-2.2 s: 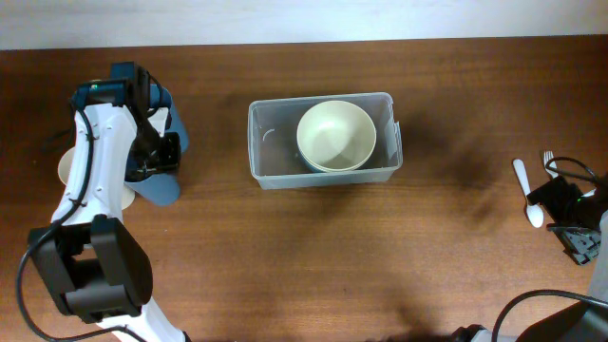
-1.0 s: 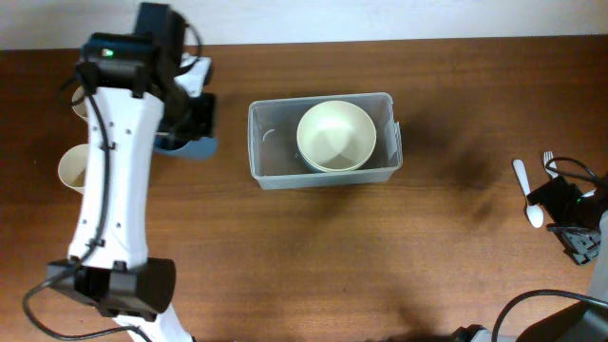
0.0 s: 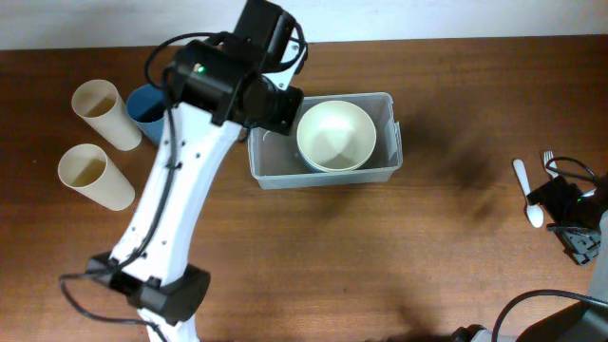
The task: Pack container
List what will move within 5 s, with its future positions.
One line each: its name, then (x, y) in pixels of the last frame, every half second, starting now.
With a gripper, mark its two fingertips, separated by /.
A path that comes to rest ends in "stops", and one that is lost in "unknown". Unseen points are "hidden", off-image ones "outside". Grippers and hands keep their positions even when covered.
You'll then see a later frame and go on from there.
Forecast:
robot's left gripper: (281, 112)/(281, 112) (286, 114)/(286, 114) (286, 114)/(286, 114) (286, 115)/(286, 115) (290, 123)/(290, 124) (286, 125)/(286, 125) (287, 123)/(287, 123) (285, 124)/(289, 125) (286, 124)/(291, 126) (232, 69)/(254, 73) (144, 77)/(191, 75)

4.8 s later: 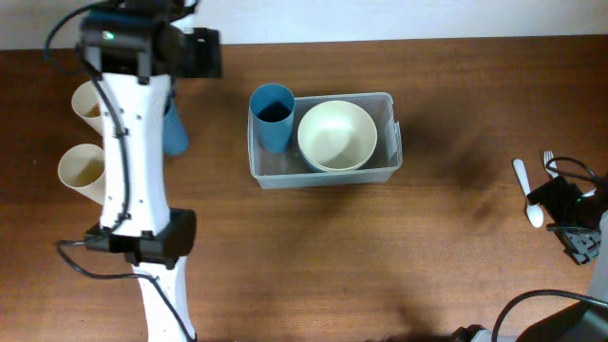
blue cup: (157, 119) (157, 119) (157, 119) (158, 120) (159, 128) (166, 93) hidden hidden hidden hidden hidden
robot's left gripper: (161, 63)/(209, 60) (144, 97)/(188, 96) (155, 111)/(196, 110) (163, 120)/(193, 118) (179, 119)/(179, 119) (179, 78)/(179, 78) (237, 63)/(237, 63) (262, 71)/(262, 71) (271, 87)/(271, 87) stops

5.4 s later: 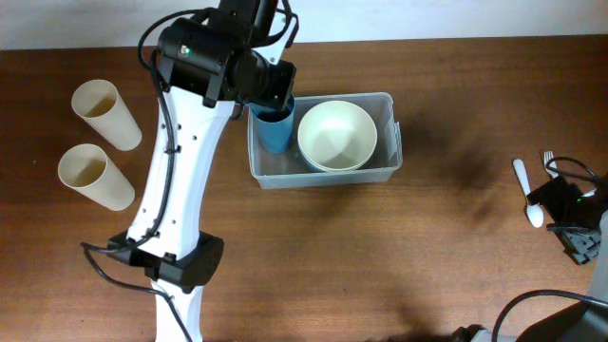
blue cup: (258, 89) (269, 100) (272, 108) stops
robot's left gripper: (275, 88)/(275, 88) (273, 91)/(281, 94) (268, 83)/(286, 89) (156, 66)/(206, 66) (98, 136)/(162, 124) (73, 175)/(132, 154) (69, 181)/(122, 157) (82, 176)/(134, 159) (90, 174)/(140, 160) (97, 174)/(144, 162) (105, 175)/(140, 166)

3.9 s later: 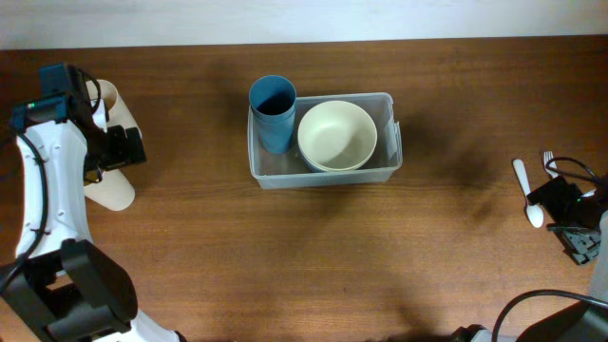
cream cup: (96, 177) (97, 178) (99, 180) (101, 182) (107, 184) (130, 170) (193, 124) (214, 131) (235, 138) (254, 144) (268, 147)
robot's left gripper: (89, 174)/(139, 160) (96, 173)/(143, 160) (101, 176)/(144, 165) (116, 173)/(129, 169) (123, 171)/(123, 171) (139, 147)/(139, 147) (206, 117)/(206, 117) (245, 122)/(245, 122) (262, 127)/(262, 127) (268, 133)/(268, 133) (279, 136)/(283, 138)

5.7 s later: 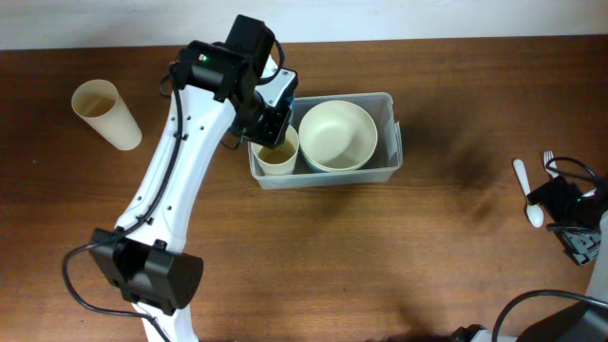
robot's left gripper: (267, 135)/(282, 140) (214, 113)/(243, 119) (145, 149)/(212, 159) (119, 159)/(188, 154) (117, 130)/(182, 122) (83, 119)/(137, 103) (98, 112)/(148, 104) (105, 106)/(153, 101) (114, 116)/(150, 112) (122, 116)/(139, 114) (129, 115)/(129, 115)

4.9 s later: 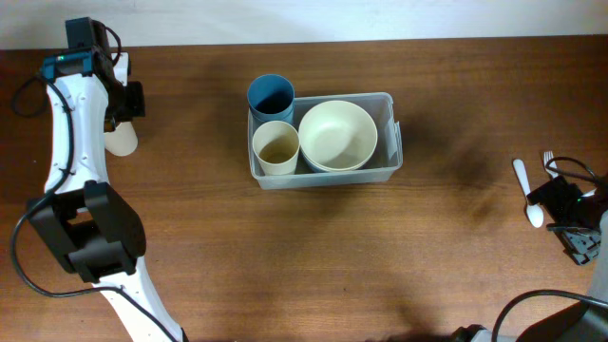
cream cup: (108, 121) (129, 98) (149, 76) (177, 80) (209, 101) (242, 123) (256, 136) (263, 138) (270, 140) stops
robot's left gripper: (130, 115)/(130, 115) (125, 101)/(125, 101) (131, 67)/(131, 67) (218, 94)/(218, 94) (261, 145)/(261, 145) (267, 129)/(267, 129) (265, 130)/(265, 130) (258, 122)/(281, 130) (240, 109)/(289, 126) (155, 107)/(219, 115) (62, 149)/(134, 132)

